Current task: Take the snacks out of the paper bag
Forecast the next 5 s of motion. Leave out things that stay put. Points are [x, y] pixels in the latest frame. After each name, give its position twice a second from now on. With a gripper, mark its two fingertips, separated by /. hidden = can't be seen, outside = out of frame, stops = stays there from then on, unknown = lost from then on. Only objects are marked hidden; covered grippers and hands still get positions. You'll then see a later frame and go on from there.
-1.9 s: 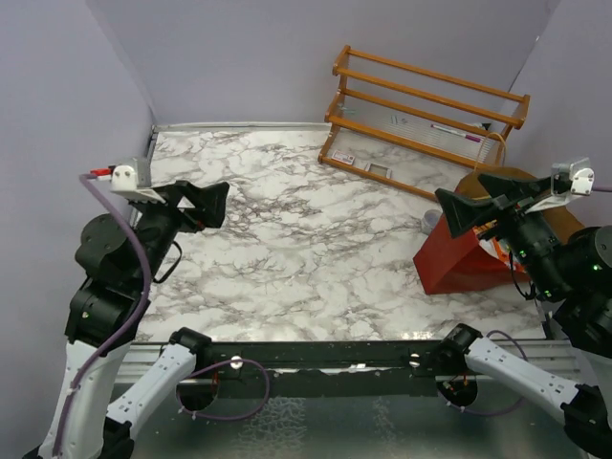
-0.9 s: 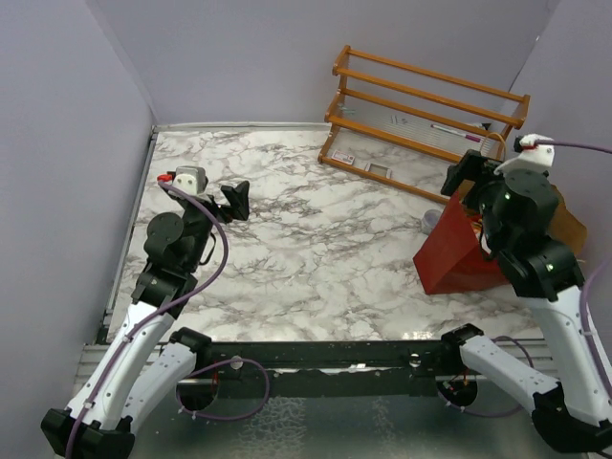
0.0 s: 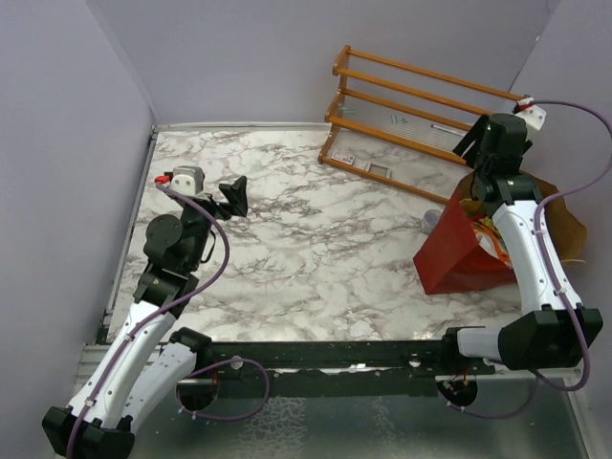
red paper bag: [491, 239] [491, 239] [494, 241] [493, 249] [485, 254] [466, 258] [451, 253] [431, 249] [406, 240] stops
orange snack packet: [501, 249] [501, 249] [498, 250] [494, 254] [489, 259] [472, 258] [455, 256] [436, 251] [412, 249] stops
yellow M&M's packet: [497, 227] [497, 227] hidden [492, 229] [479, 229] [456, 232] [439, 231] [419, 229] [401, 224] stops
tan and teal chip bag: [500, 214] [500, 214] [499, 216] [492, 221] [480, 223] [456, 223] [435, 220] [409, 215] [389, 211] stops
teal Fox's candy packet: hidden hidden hidden hidden [488, 231] [467, 232] [448, 230] [427, 227] [410, 224] stops
robot's right gripper: [469, 141]/[491, 155] [470, 152]/[480, 159] [476, 158]/[477, 158] [471, 175]/[471, 175] [446, 194]/[447, 194] [414, 205]/[415, 205] [389, 201]/[390, 201] [332, 189]/[333, 188] [341, 182]/[356, 176] [405, 212]/[440, 203] [492, 232]/[523, 244]

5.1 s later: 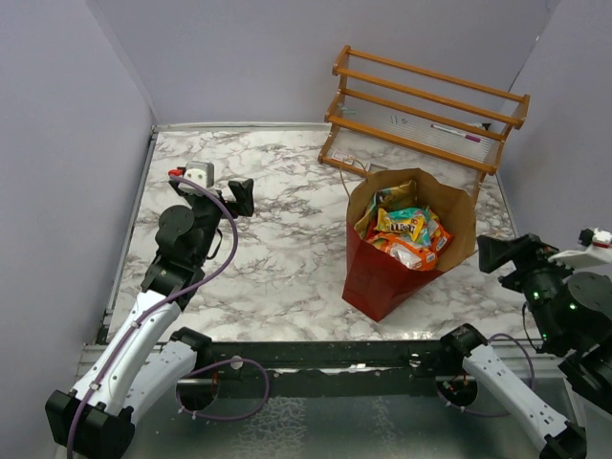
red paper bag: [404, 239] [404, 239] [395, 235] [378, 228] [366, 223] [362, 228] [361, 235] [366, 239] [368, 229] [377, 216] [371, 220]
orange snack packet: [410, 249] [410, 249] [405, 242] [393, 227] [376, 220] [369, 228] [368, 241] [374, 247] [375, 231] [378, 219] [373, 218]
yellow M&M's packet: [400, 224] [400, 224] [395, 221] [381, 215] [366, 209] [362, 213] [363, 220] [369, 223] [361, 215] [356, 204] [350, 208]
tan and teal chip bag: [387, 210] [387, 210] [381, 207] [366, 201] [353, 198] [351, 201] [350, 207] [355, 211] [348, 208] [345, 205] [338, 212]
teal Fox's candy packet: [408, 224] [408, 224] [404, 221] [394, 215] hidden hidden [374, 221] [381, 225] [375, 214] [370, 200] [364, 202]
robot's left gripper: [215, 175]/[252, 179] [216, 177]/[253, 181] [218, 178]/[255, 182] [218, 178]/[255, 182] [218, 180]/[255, 182] [258, 202]/[284, 196] [283, 202]/[300, 190] [302, 164]/[303, 164] [299, 161]/[300, 161] [337, 175]/[337, 175] [328, 212]/[328, 212]
robot's right gripper: [483, 234]/[512, 246] [445, 222]/[462, 230] [452, 206]/[456, 208] [420, 177]/[424, 176] [356, 196]/[358, 193] [350, 222]/[351, 220] [362, 229]/[363, 226] [380, 224]/[381, 223] [397, 173]/[398, 173] [436, 154]/[437, 154] [408, 170]/[409, 169]

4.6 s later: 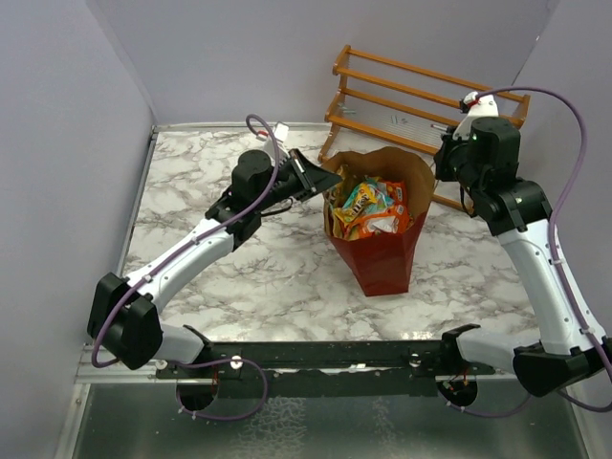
red paper bag: [378, 215] [369, 221] [360, 227] [357, 233] [361, 238] stops
orange snack packet: [379, 218] [372, 218] [364, 218] [362, 221] [364, 230] [367, 235] [369, 234] [370, 233] [366, 234] [357, 228] [326, 220]
yellow M&M's packet: [356, 203] [349, 210] [341, 217] [337, 224] [337, 232] [337, 237] [337, 237] hidden hidden hidden [335, 239]
tan and teal chip bag: [344, 205] [336, 214] [328, 223] [326, 234] [332, 247] [335, 255] stops
teal Fox's candy packet: [370, 199] [363, 203] [356, 206] [351, 211] [349, 219] [348, 224] hidden hidden hidden hidden [358, 223]
robot's left gripper: [340, 177]/[341, 177] [324, 215]/[324, 215] [307, 240]/[307, 240] [333, 248]/[334, 248] [324, 258]/[326, 258] [276, 253]/[299, 251] [327, 240]/[354, 246] [359, 232]/[386, 239] [366, 239]/[381, 242] [357, 236]/[357, 236] [329, 219]/[330, 220]
robot's right gripper: [439, 154]/[439, 154] [399, 171]/[401, 170] [363, 156]/[363, 155] [381, 140]/[381, 140] [384, 157]/[384, 156] [383, 158]/[383, 158] [390, 154]/[390, 154] [392, 150]/[393, 150] [393, 150]/[394, 150] [396, 149]/[397, 149] [398, 151]/[399, 151]

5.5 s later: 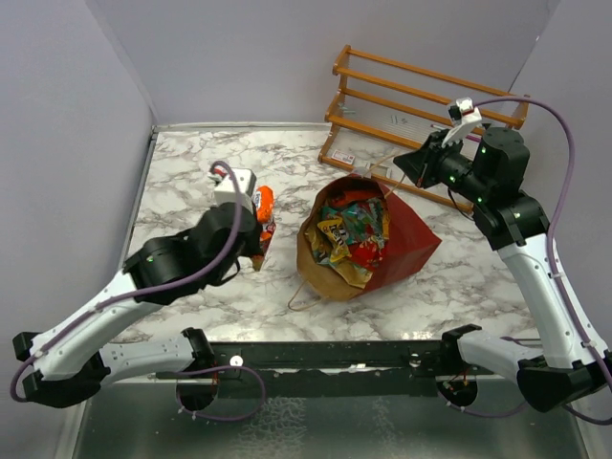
orange snack packet: [262, 225] [239, 241] [224, 193] [215, 170] [211, 180] stops
yellow M&M's packet: [335, 239] [335, 239] [334, 240] [334, 240] [333, 241] [333, 241] hidden hidden hidden hidden [315, 243]
robot's left gripper: [260, 226]/[260, 226] [220, 232]/[221, 232] [203, 180]/[204, 180] [204, 164]/[219, 170] [209, 179]/[239, 179] [273, 251]/[290, 250] [324, 261]/[340, 262] [329, 245]/[350, 245] [326, 238]/[346, 237] [332, 236]/[339, 236] [311, 238]/[318, 238]
robot's right gripper: [397, 158]/[397, 158] [396, 159]/[396, 159] [392, 162]/[393, 162] [388, 166]/[389, 166] [383, 172]/[384, 172] stops

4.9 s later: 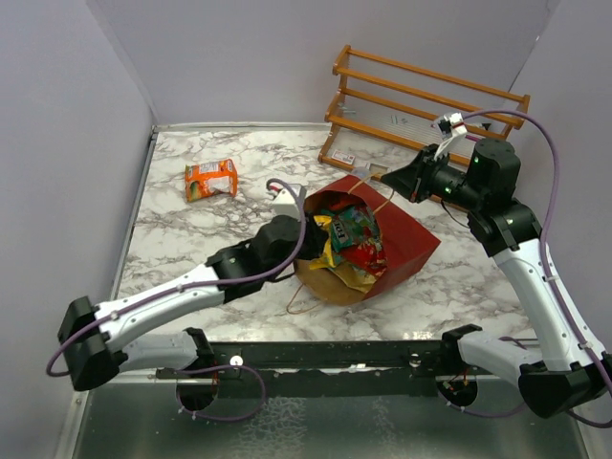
yellow M&M's packet: [322, 242] [265, 245] [251, 216] [228, 206] stops
tan and teal chip bag: [336, 258] [336, 258] [336, 258] [336, 259] [337, 259] [338, 260] [338, 260] [334, 254] [325, 247] [313, 240] [302, 233]
robot's left gripper: [319, 233]/[327, 234] [262, 235]/[272, 236] [221, 189]/[228, 187] [217, 204]/[224, 199] [273, 243]/[285, 240] [316, 263]/[334, 263] [303, 254]/[321, 251] [313, 239]/[321, 237] [324, 238]/[324, 238] [324, 236]/[324, 236] [302, 207]/[302, 208]

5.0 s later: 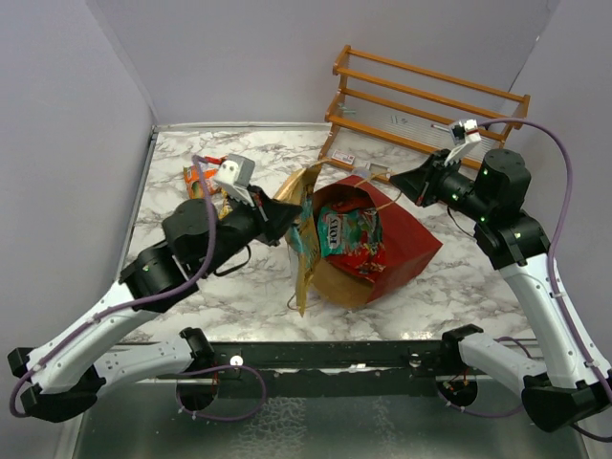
tan and teal chip bag: [301, 232] [256, 217] [233, 224] [237, 245] [228, 251] [210, 258] stops
robot's left gripper: [299, 206]/[299, 206] [226, 171]/[227, 171] [243, 214]/[244, 214] [217, 223]/[217, 223] [193, 251]/[193, 251] [171, 279]/[185, 253] [219, 230]/[239, 212] [273, 216]/[288, 216] [329, 256]/[354, 263] [314, 240]/[343, 249] [319, 235]/[348, 243]

